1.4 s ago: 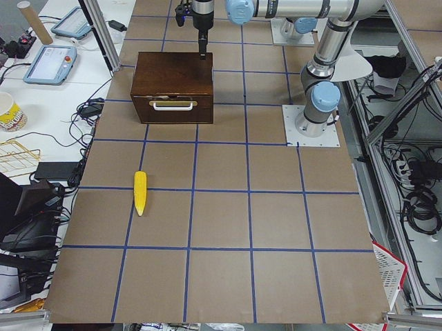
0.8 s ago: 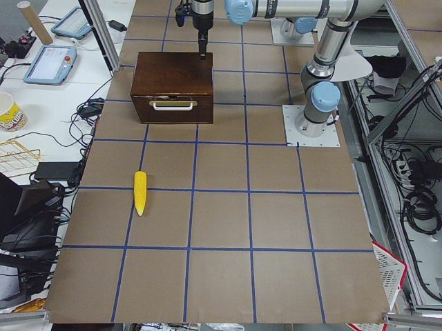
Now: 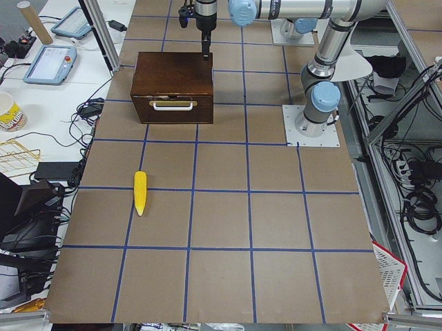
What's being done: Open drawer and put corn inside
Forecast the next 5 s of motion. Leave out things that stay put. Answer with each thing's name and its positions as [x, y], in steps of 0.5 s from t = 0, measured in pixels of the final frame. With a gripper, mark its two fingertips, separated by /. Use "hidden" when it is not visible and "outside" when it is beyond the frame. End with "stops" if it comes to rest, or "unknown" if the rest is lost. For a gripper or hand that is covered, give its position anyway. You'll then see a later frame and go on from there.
robot's left gripper: [206, 61]/[207, 46] [205, 62]/[206, 48] [204, 62]/[205, 47] [201, 59]/[202, 45] [198, 60]/[199, 45] [187, 75]/[188, 58] [177, 104]/[179, 86] [173, 124]/[175, 105] stops

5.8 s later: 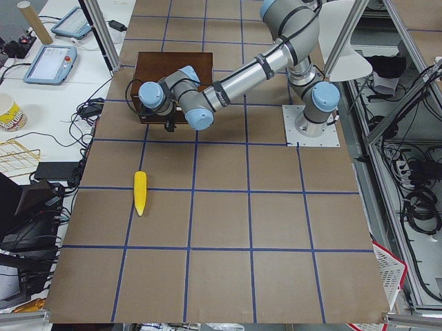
wooden drawer with white handle: [173, 90] [173, 90] [173, 90] [173, 90] [173, 92] [173, 93] [173, 98] [173, 101] [173, 105] [173, 109] [173, 111]
robot's left gripper: [175, 126]/[175, 107] [175, 126]/[175, 107] [175, 127]/[175, 108] [175, 128]/[176, 110] [175, 131]/[176, 112] [176, 132]/[176, 113] [176, 136]/[177, 117] [177, 141]/[177, 122] [177, 143]/[177, 124] [177, 148]/[177, 128] [178, 151]/[177, 131]

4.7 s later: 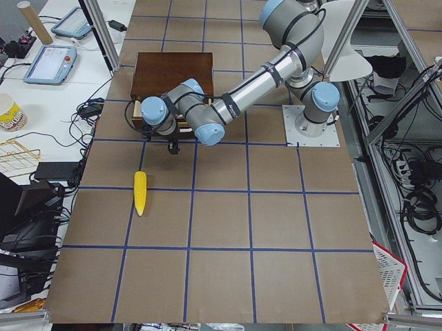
robot's left gripper: [178, 149]/[177, 130] [178, 152]/[177, 132] [175, 151]/[175, 131] [166, 160]/[170, 140] [150, 174]/[163, 157] [140, 184]/[160, 173] [131, 182]/[153, 179] [132, 183]/[153, 184] [134, 186]/[154, 187] [135, 187]/[153, 188] [139, 186]/[146, 186]

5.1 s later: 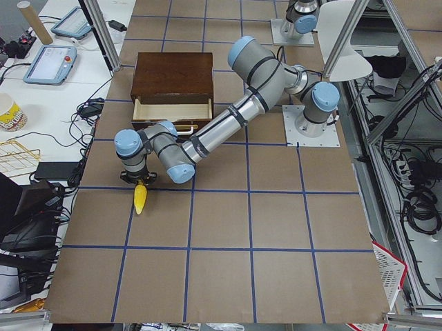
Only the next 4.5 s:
yellow corn cob: [140, 192] [144, 173] [148, 154] [153, 134] [161, 117] [167, 105] [167, 110] stops
robot's left gripper: [139, 184]/[146, 184] [140, 168]/[146, 166] [140, 145]/[145, 141] [146, 118]/[149, 113] [155, 105]/[156, 100] [162, 109]/[162, 105] [164, 113]/[164, 104] [164, 114]/[164, 98] [165, 92]/[167, 76] [178, 65]/[179, 51]

